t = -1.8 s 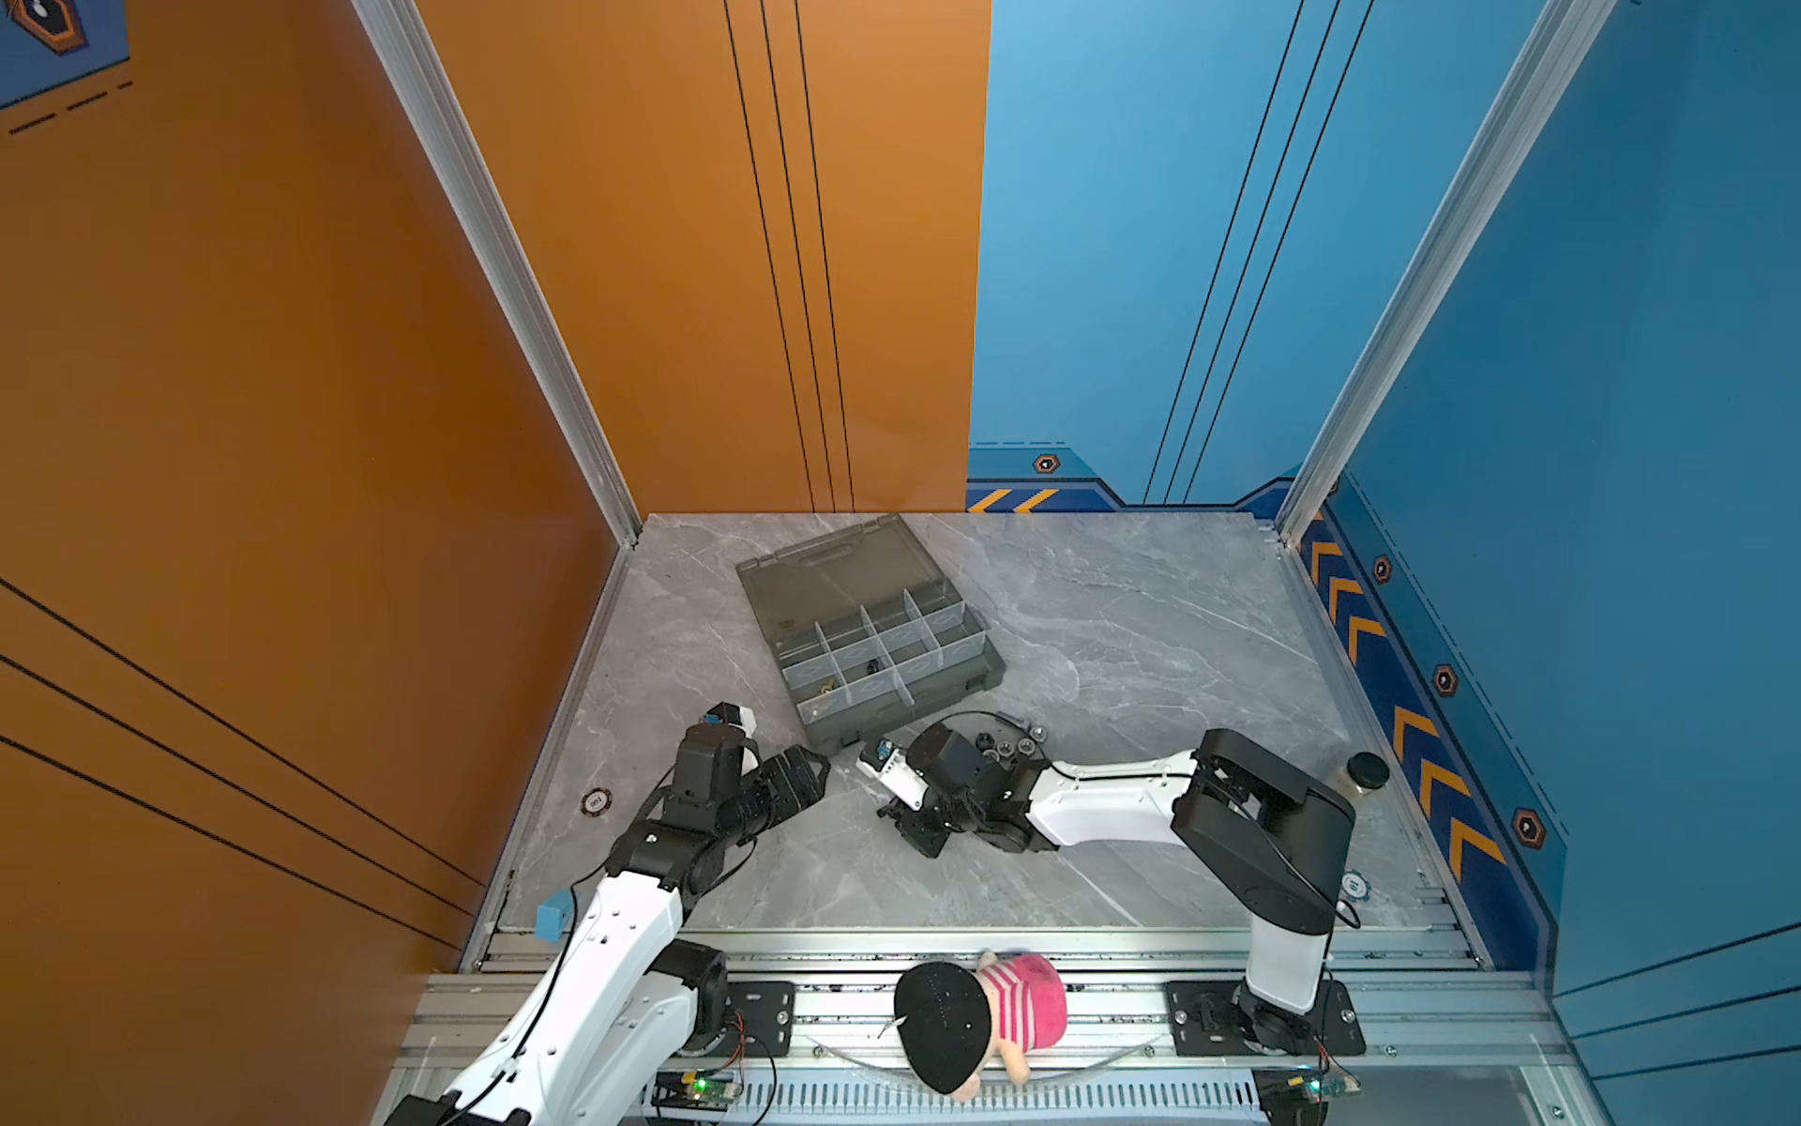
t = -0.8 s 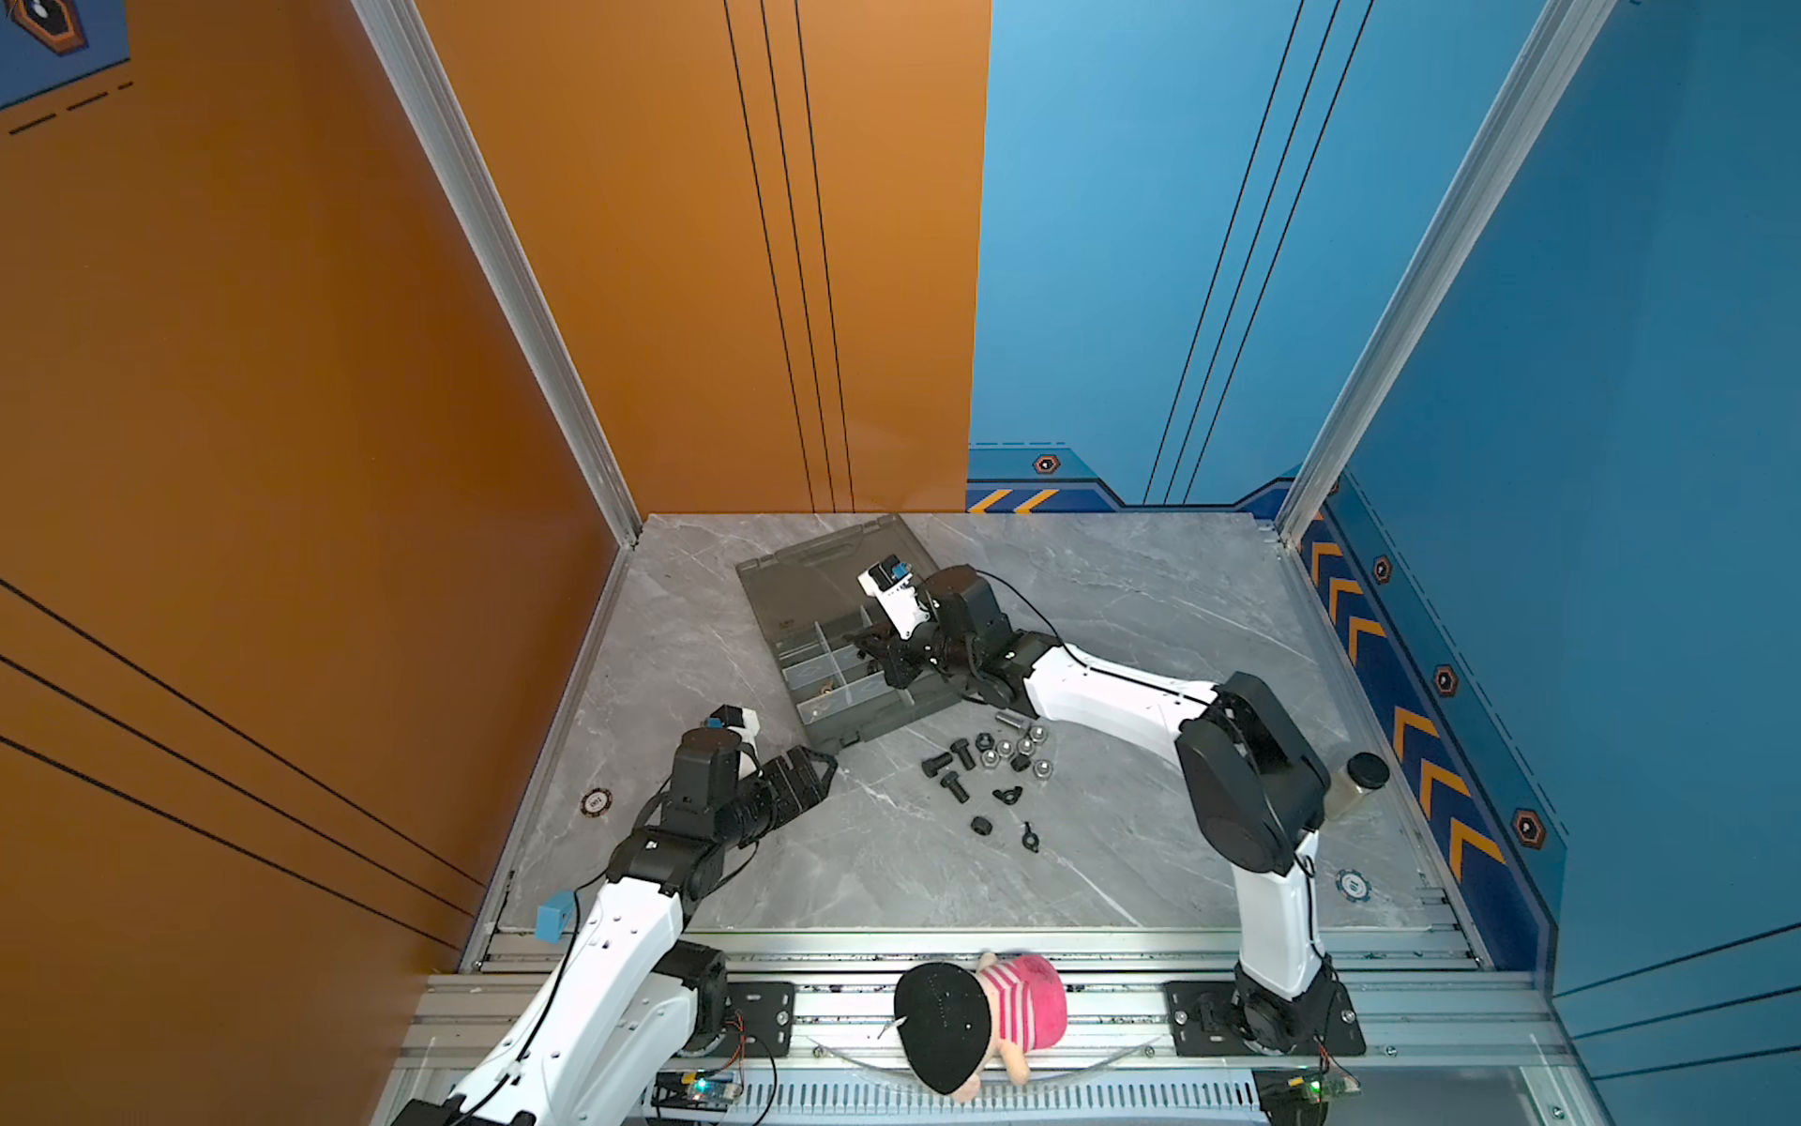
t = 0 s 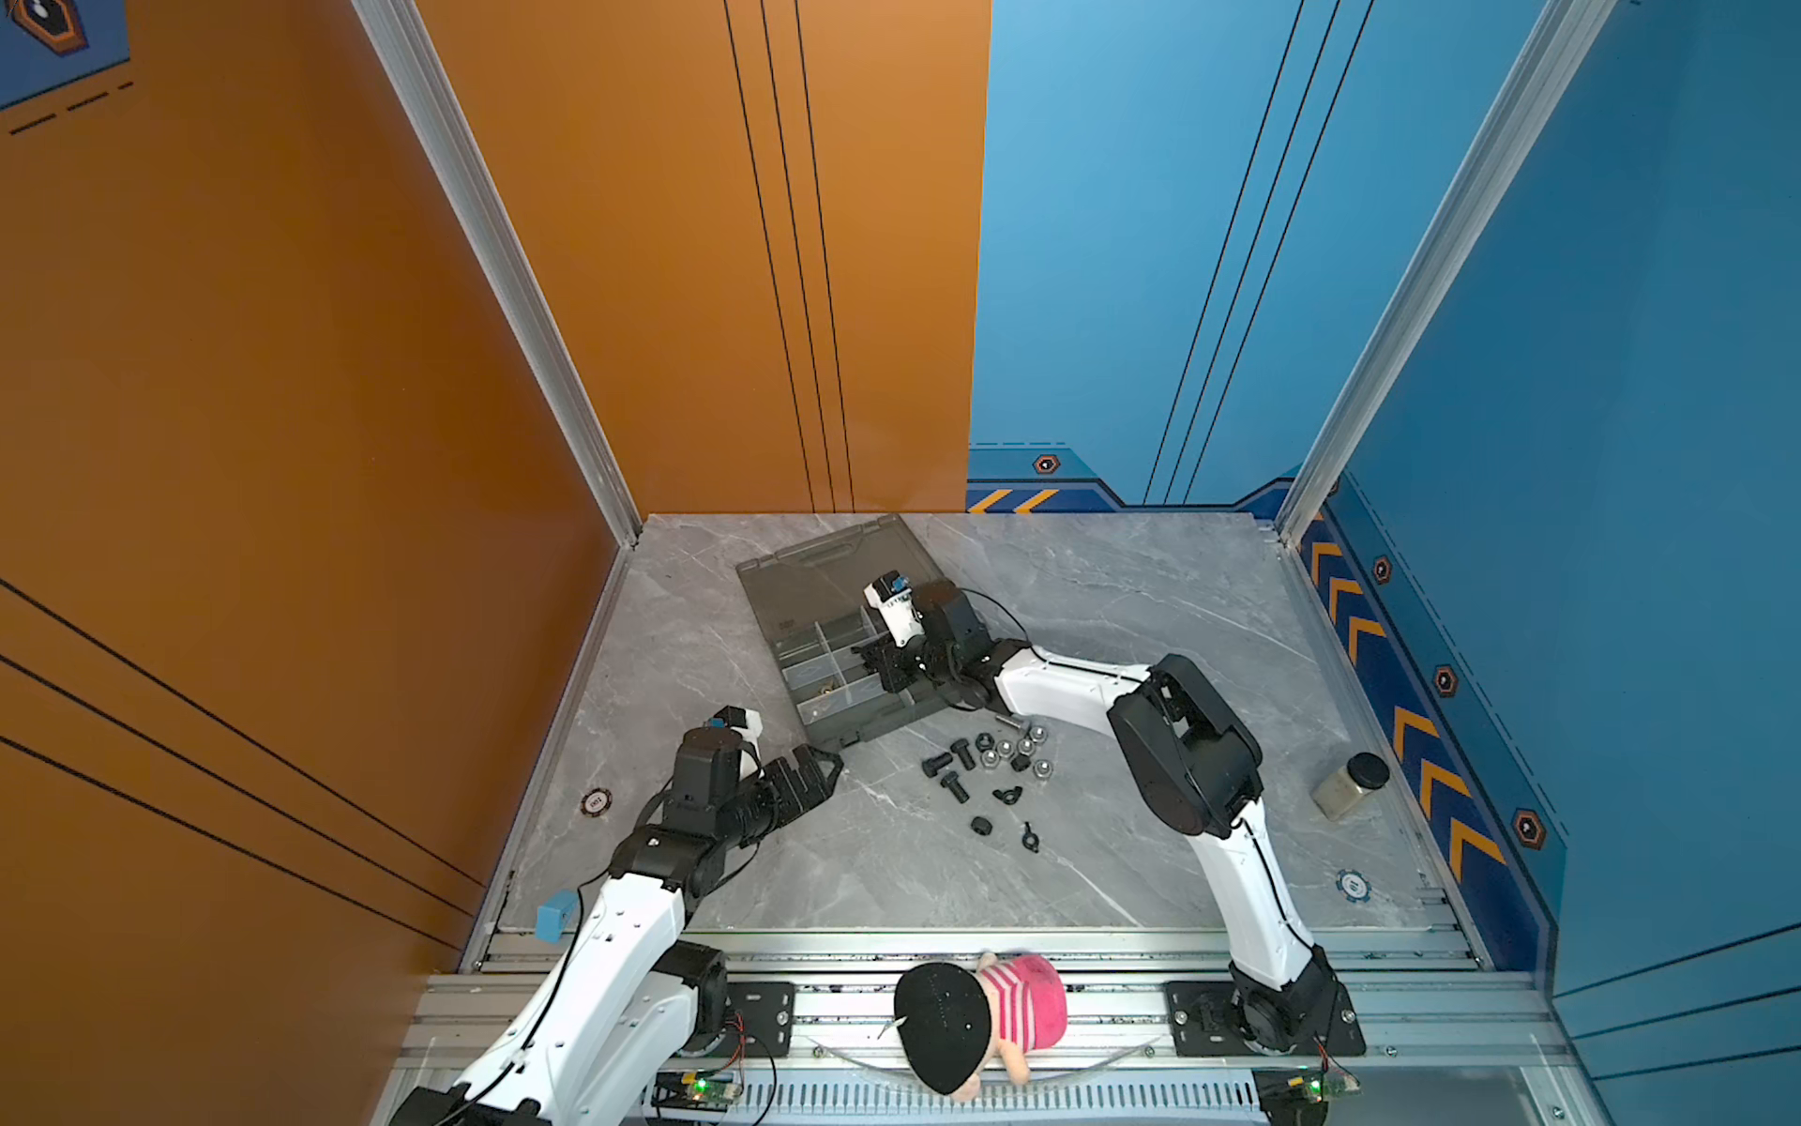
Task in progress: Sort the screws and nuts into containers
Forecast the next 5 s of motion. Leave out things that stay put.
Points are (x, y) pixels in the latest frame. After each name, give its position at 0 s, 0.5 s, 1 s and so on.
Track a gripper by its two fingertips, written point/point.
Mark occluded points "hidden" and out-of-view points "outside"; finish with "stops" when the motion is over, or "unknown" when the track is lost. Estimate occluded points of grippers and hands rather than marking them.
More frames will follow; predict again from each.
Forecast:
robot's right gripper: (863, 652)/(867, 650) (860, 652)/(872, 645) (893, 635)/(910, 625) (980, 720)/(1001, 707) (1044, 789)/(1070, 781) (1035, 824)/(1061, 818) (1021, 827)/(1045, 820) (1021, 825)/(1038, 820) stops

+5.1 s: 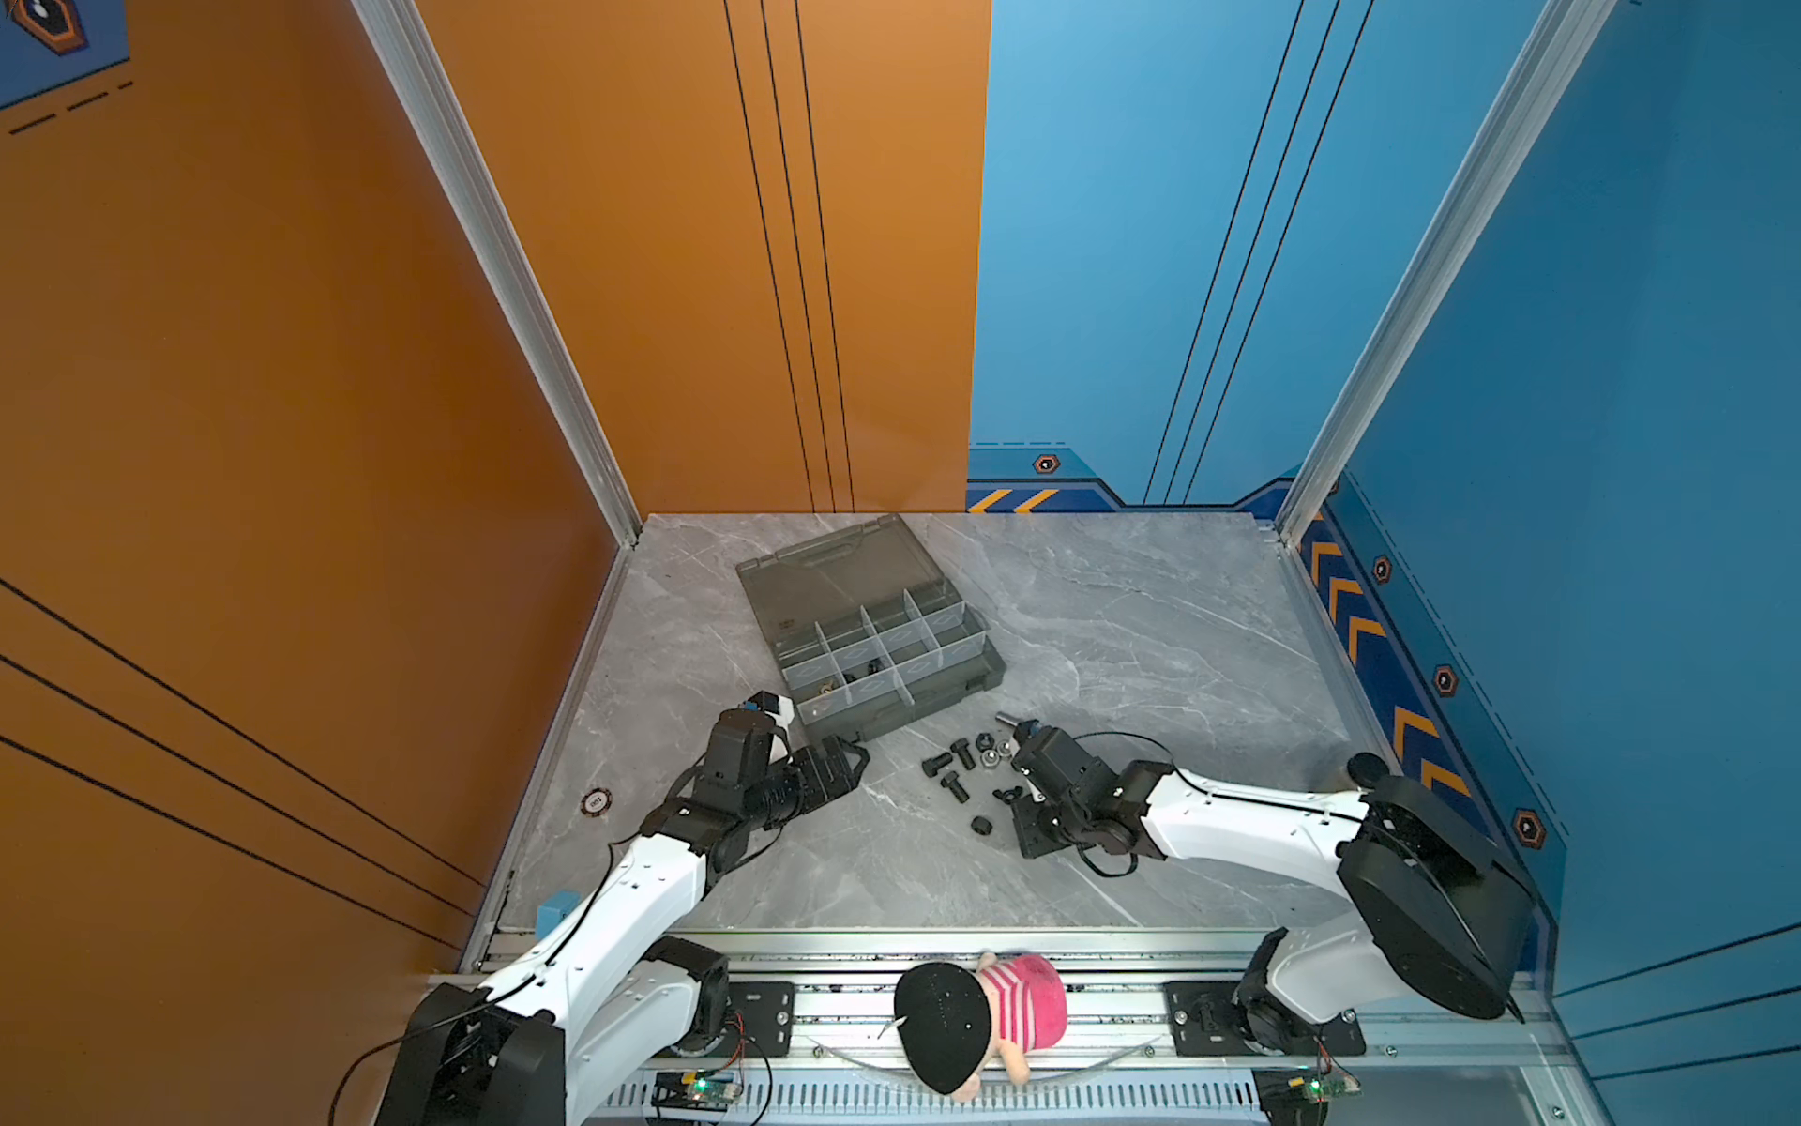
robot's right gripper: (1023, 825)/(1024, 824) (1011, 794)/(1012, 793) (940, 666)/(941, 665) (858, 613)/(859, 612) (847, 630)/(848, 629) (859, 634)/(860, 634) (857, 634)/(868, 630) (885, 632)/(901, 625) (981, 723)/(1007, 701) (1010, 782)/(1029, 753) (1007, 806)/(1024, 778)

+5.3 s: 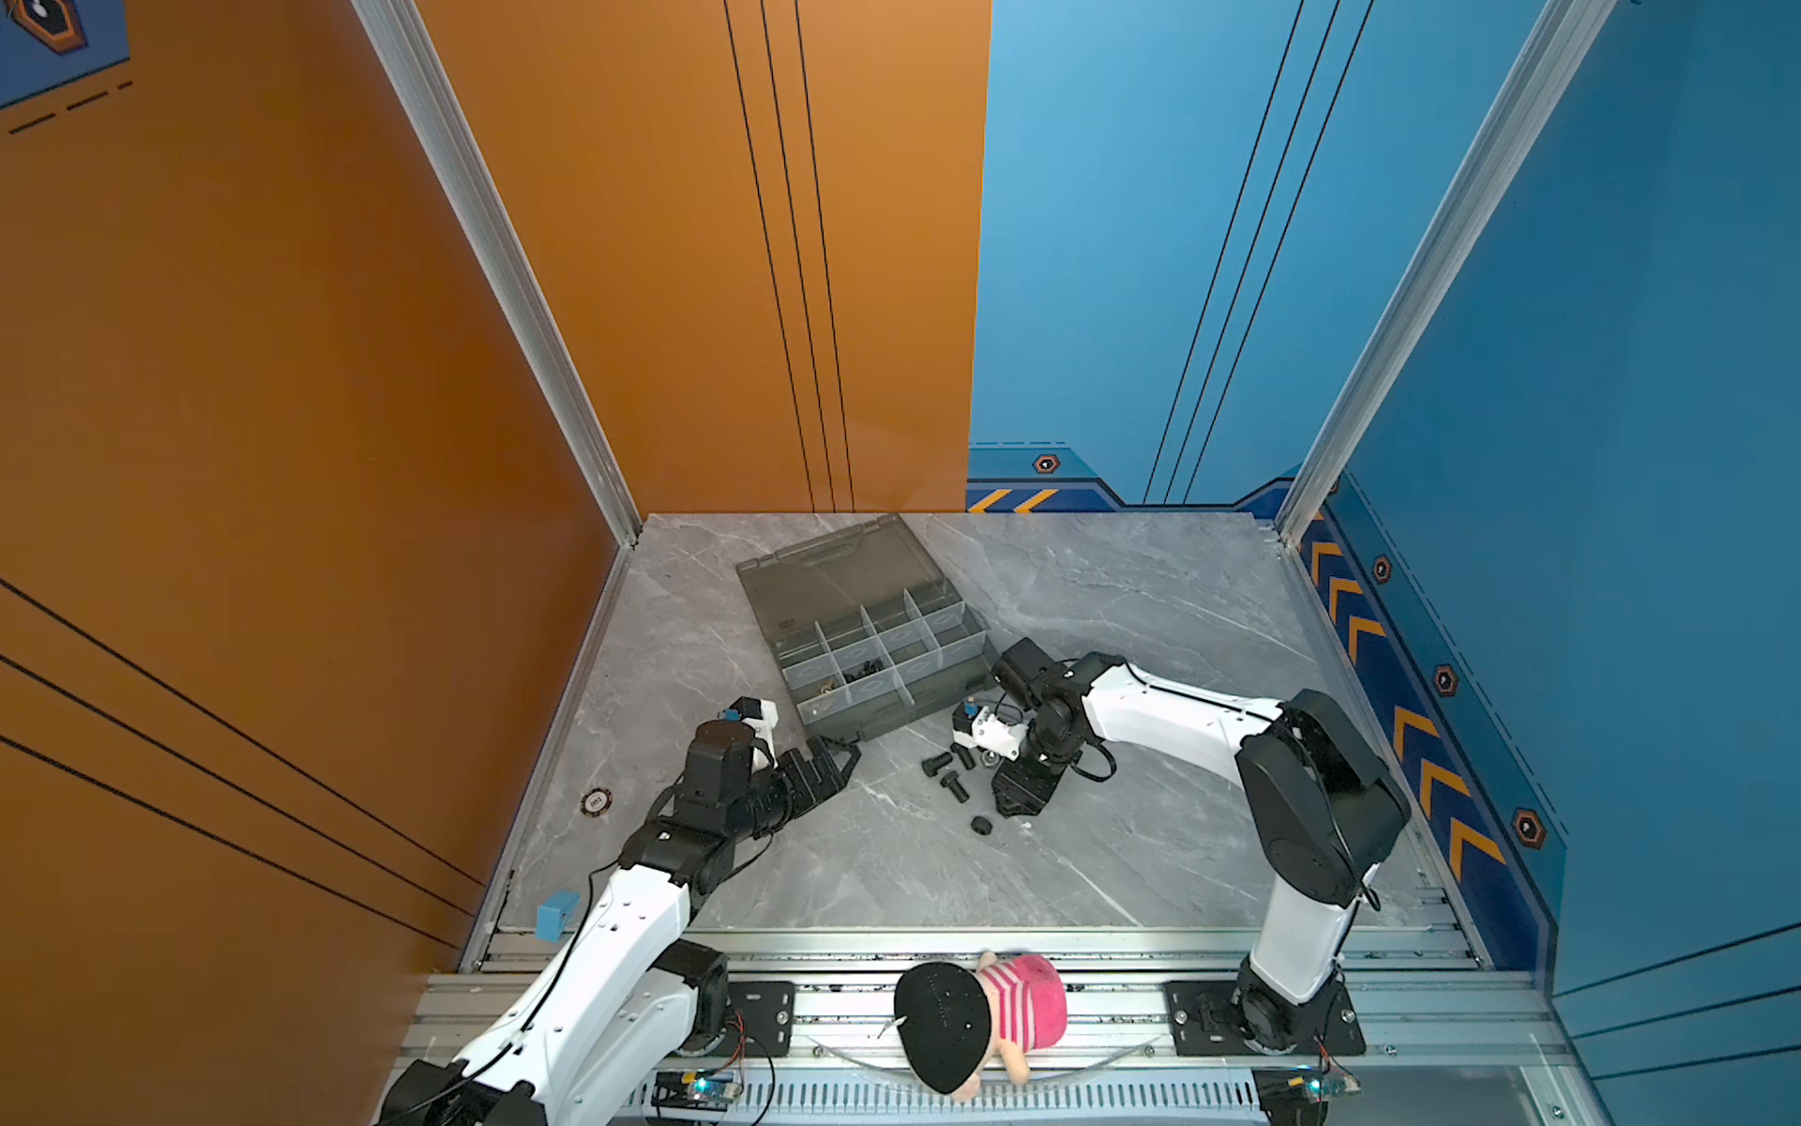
robot's right gripper: (1002, 812)/(1018, 785) (997, 809)/(1012, 783) (1001, 810)/(1013, 790) (1007, 812)/(1016, 797) (1008, 810)/(1015, 800) (1008, 798)/(1010, 796) (998, 761)/(999, 759) (928, 657)/(930, 655) (859, 634)/(861, 632) stops

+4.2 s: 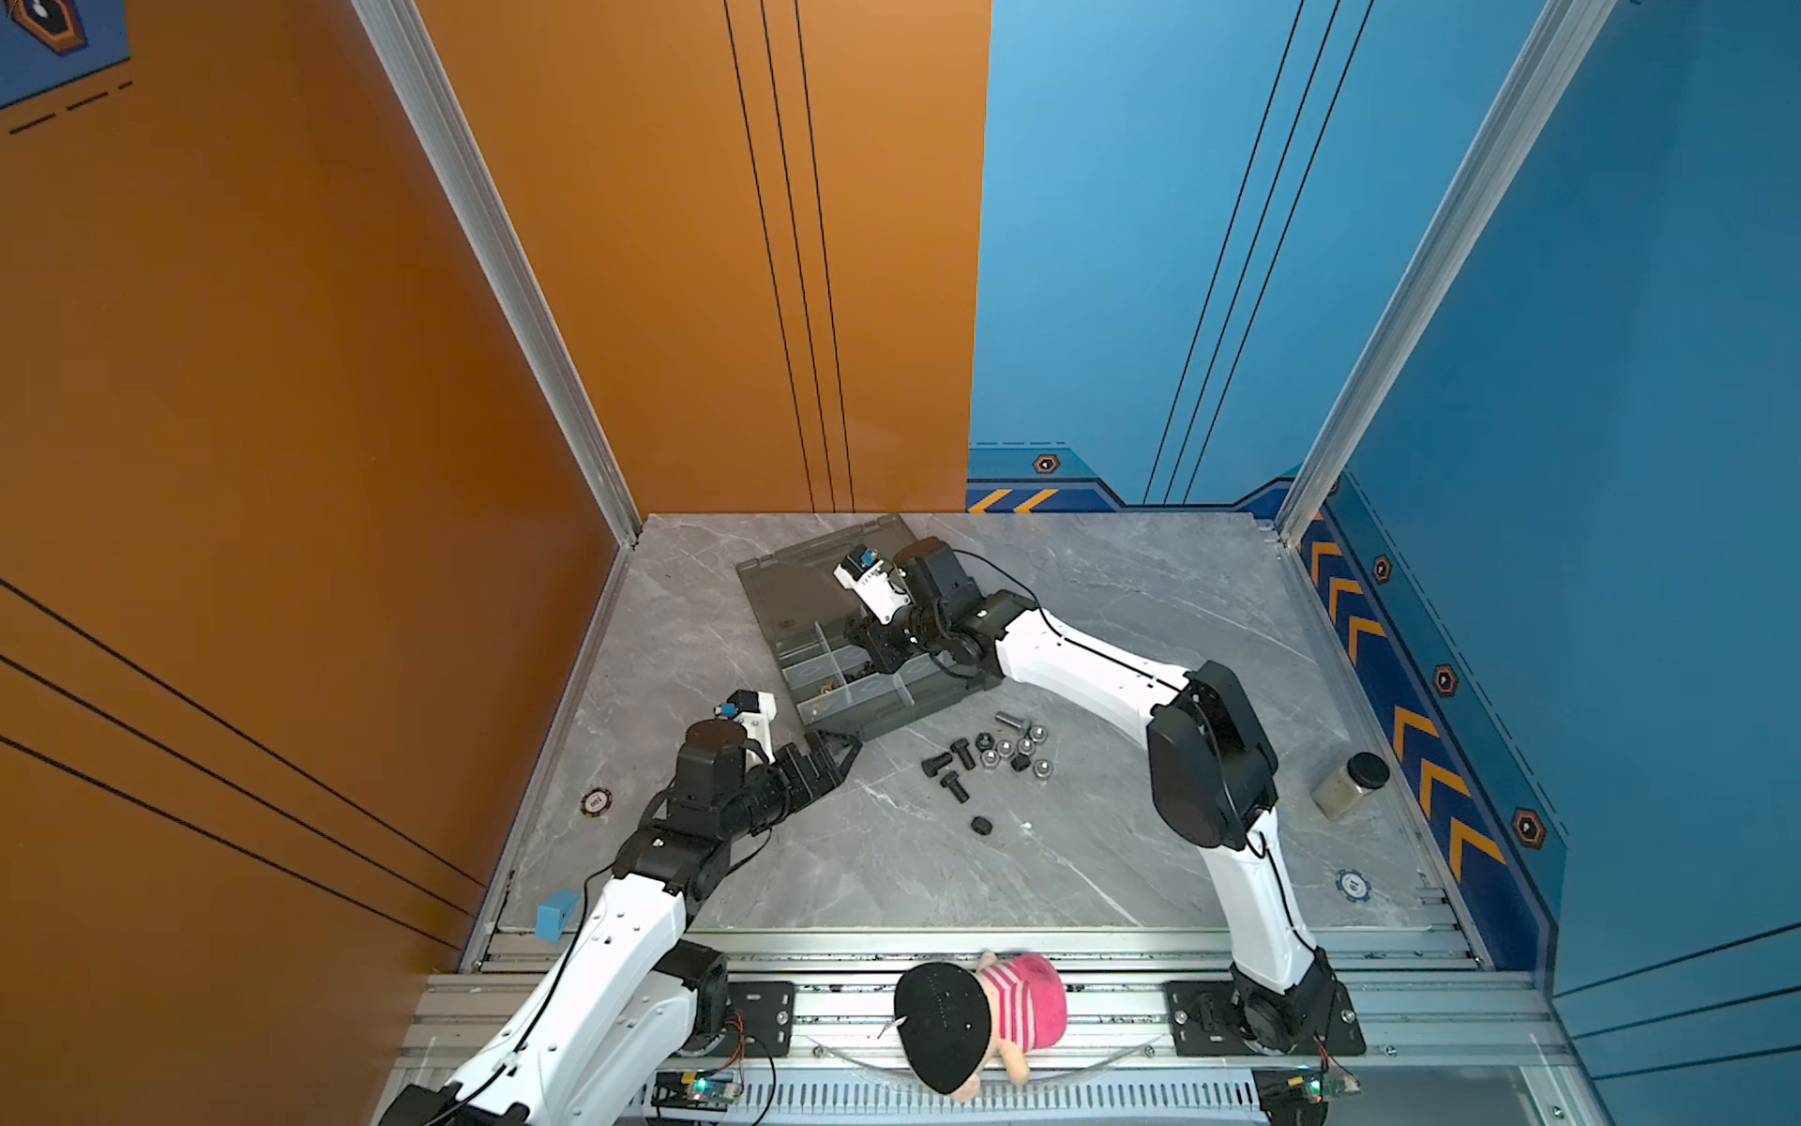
robot's right gripper: (852, 635)/(853, 633) (849, 637)/(851, 635) (855, 645)/(857, 643) (855, 653)/(865, 647) (875, 660)/(888, 651) (949, 686)/(969, 670) (1014, 773)/(1038, 753) (995, 823)/(1018, 801) (976, 829)/(997, 806) (978, 827)/(988, 816) (976, 805)/(981, 800)

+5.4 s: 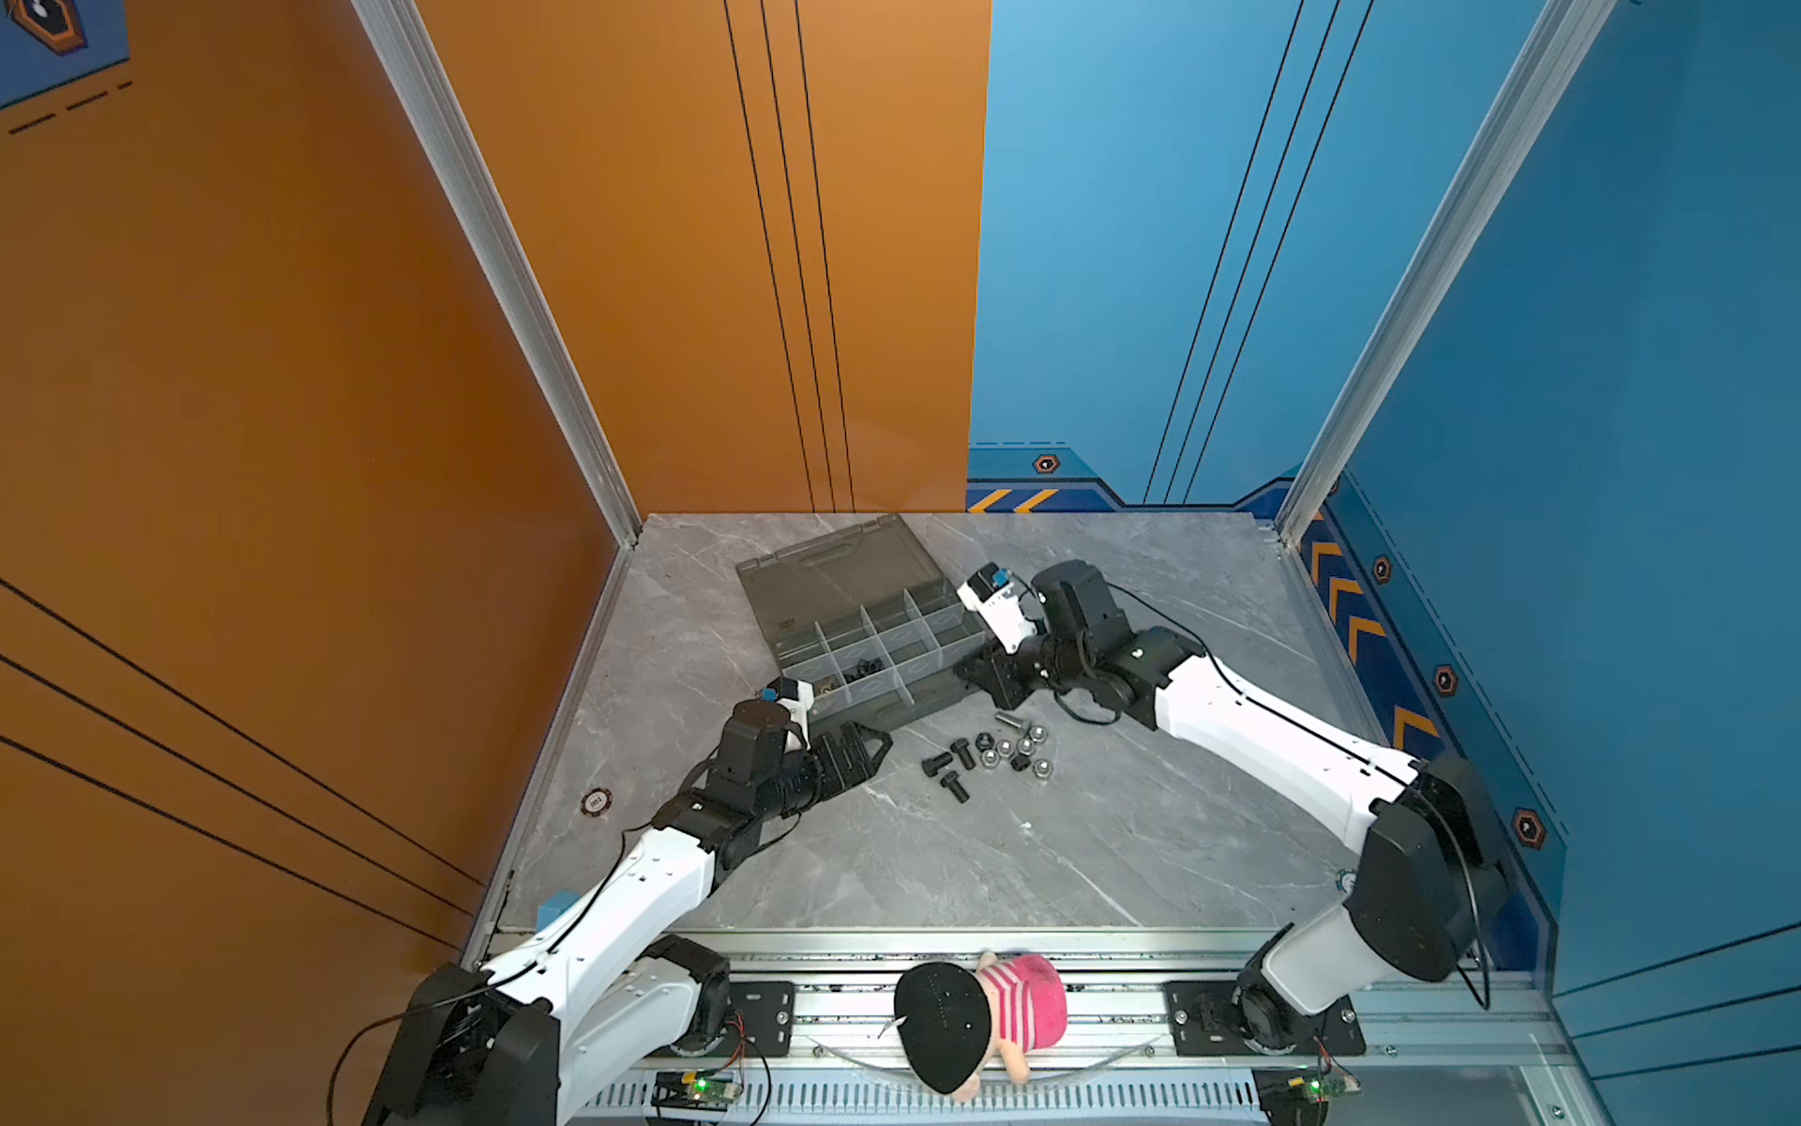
robot's right gripper: (957, 670)/(962, 666) (903, 606)/(909, 603) (900, 619)/(905, 617) (900, 620)/(909, 616) (908, 637)/(924, 630) (967, 676)/(992, 665) (1011, 744)/(1039, 735) (1010, 757)/(1038, 749) stops

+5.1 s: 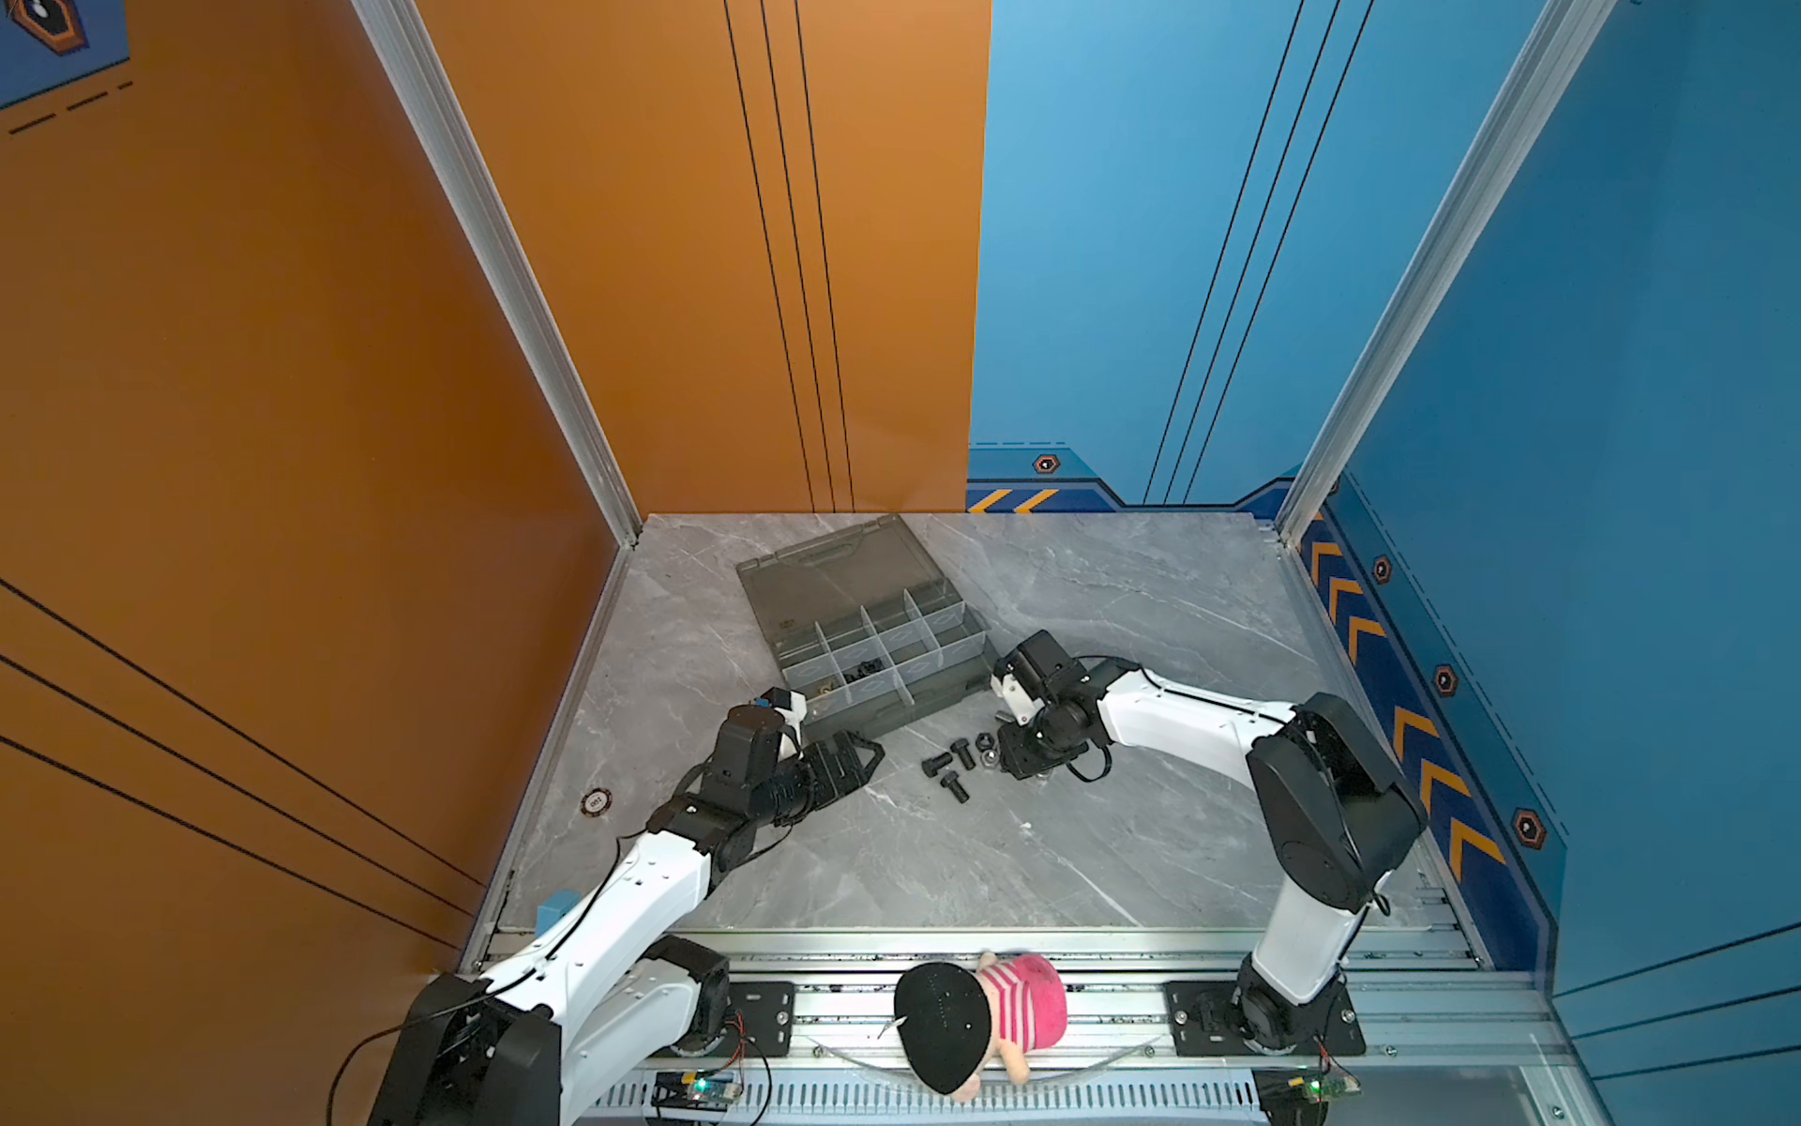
robot's right gripper: (1005, 766)/(1029, 756) (1009, 774)/(1032, 765) (1009, 771)/(1028, 763) (1013, 769)/(1026, 763) (983, 669)/(997, 664) (926, 619)/(939, 614) (902, 628)/(915, 622) (905, 635)/(919, 629) (903, 637)/(924, 628) (943, 655)/(968, 644) (984, 731)/(1010, 718)

